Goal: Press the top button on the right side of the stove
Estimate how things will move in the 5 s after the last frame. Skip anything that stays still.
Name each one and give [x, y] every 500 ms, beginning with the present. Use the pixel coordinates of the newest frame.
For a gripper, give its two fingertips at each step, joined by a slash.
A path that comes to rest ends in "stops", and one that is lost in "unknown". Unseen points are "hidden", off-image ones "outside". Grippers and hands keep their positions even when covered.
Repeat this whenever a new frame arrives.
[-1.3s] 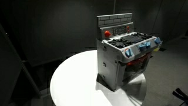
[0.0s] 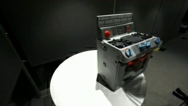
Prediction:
black robot gripper: [181, 32]/[187, 31] [166, 26]/[175, 25] [156, 25]/[167, 24] [149, 25]/[161, 24] [144, 24]/[155, 24] [137, 27]/[148, 27] [133, 26]/[144, 26] [130, 27]/[141, 27] [129, 27]/[139, 27] [128, 27]/[138, 28] [128, 27]/[138, 29]

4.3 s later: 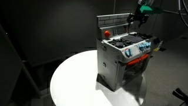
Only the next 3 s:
black robot gripper: [128, 27]/[139, 27] [128, 27]/[138, 28] [129, 28]/[139, 29] [133, 28]/[143, 29] [138, 29]/[149, 29] [146, 29]/[159, 29] [155, 30]/[168, 29]

